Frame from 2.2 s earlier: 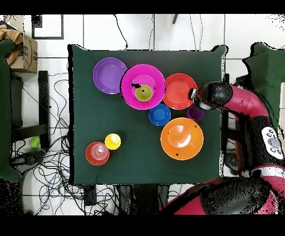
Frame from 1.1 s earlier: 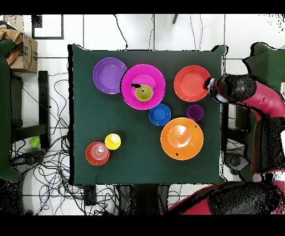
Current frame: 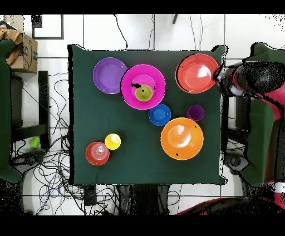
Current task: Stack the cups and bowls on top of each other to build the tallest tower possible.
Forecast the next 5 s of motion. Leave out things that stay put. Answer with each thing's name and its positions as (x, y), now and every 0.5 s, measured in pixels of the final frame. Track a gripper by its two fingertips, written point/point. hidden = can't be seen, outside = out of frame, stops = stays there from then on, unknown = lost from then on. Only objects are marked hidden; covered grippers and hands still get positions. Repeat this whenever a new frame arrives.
red bowl: (197, 73) (188, 72) (176, 73) (163, 83) (158, 88) (156, 85) (152, 81) (139, 79) (128, 75) (124, 70) (123, 65)
gripper: (217, 78)/(217, 78) (214, 76)/(214, 76) (199, 80)/(199, 80) (184, 91)/(184, 91) (178, 96)/(178, 96) (175, 94)/(175, 94) (172, 91)/(172, 91) (157, 89)/(157, 89) (144, 83)/(144, 83) (141, 79)/(141, 79) (136, 74)/(136, 74)

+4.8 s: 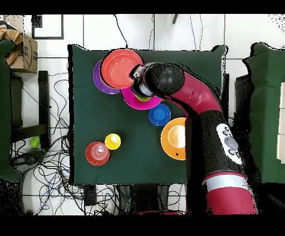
red bowl: (122, 69) (124, 61) (139, 58) (153, 66) (150, 72) (160, 75) (166, 79) stops
gripper: (139, 77)/(139, 77) (137, 71)/(137, 71) (159, 69)/(159, 69) (173, 76)/(173, 76) (168, 83)/(168, 83) (176, 87)/(176, 87) (181, 91)/(181, 91) stops

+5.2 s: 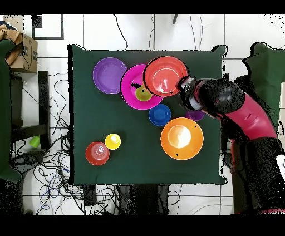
red bowl: (166, 76) (163, 73) (160, 78) (153, 82) (149, 82) (148, 82) (147, 80) (140, 78) (134, 77) (138, 77) (151, 79)
gripper: (182, 88)/(182, 88) (181, 85)/(181, 85) (177, 89)/(177, 89) (170, 94)/(170, 94) (165, 93)/(165, 93) (165, 92)/(165, 92) (164, 90)/(164, 90) (157, 88)/(157, 88) (150, 87)/(150, 87) (152, 88)/(152, 88) (166, 91)/(166, 91)

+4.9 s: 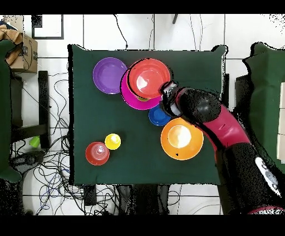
red bowl: (150, 79) (153, 79) (147, 81) (145, 81) (144, 81) (143, 77) (147, 80) (149, 82) (148, 83) (146, 83) (146, 82)
gripper: (165, 91)/(165, 91) (167, 92)/(167, 92) (161, 93)/(161, 93) (160, 93)/(160, 93) (159, 93)/(159, 93) (158, 90)/(158, 90) (162, 94)/(162, 94) (164, 98)/(164, 98) (162, 96)/(162, 96) stops

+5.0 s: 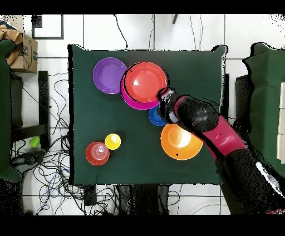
red bowl: (146, 82) (142, 87) (139, 91) (138, 91) (142, 84) (148, 74) (150, 73) (151, 73) (152, 80) (157, 91) (158, 97)
gripper: (160, 96)/(160, 96) (156, 101)/(156, 101) (153, 104)/(153, 104) (152, 104)/(152, 104) (157, 95)/(157, 95) (164, 84)/(164, 84) (168, 79)/(168, 79) (170, 79)/(170, 79) (168, 85)/(168, 85) (176, 105)/(176, 105) (173, 110)/(173, 110)

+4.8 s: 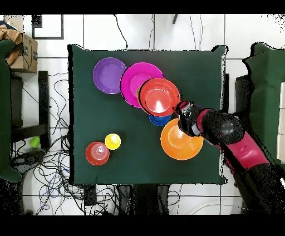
red bowl: (159, 97) (157, 97) (150, 97) (139, 98) (139, 101) (146, 97) (150, 94) (150, 92) (148, 91) stops
gripper: (176, 108)/(176, 108) (170, 110)/(170, 110) (162, 111)/(162, 111) (152, 111)/(152, 111) (154, 110)/(154, 110) (162, 107)/(162, 107) (166, 104)/(166, 104) (167, 102)/(167, 102) (163, 102)/(163, 102) (163, 100)/(163, 100) (165, 101)/(165, 101)

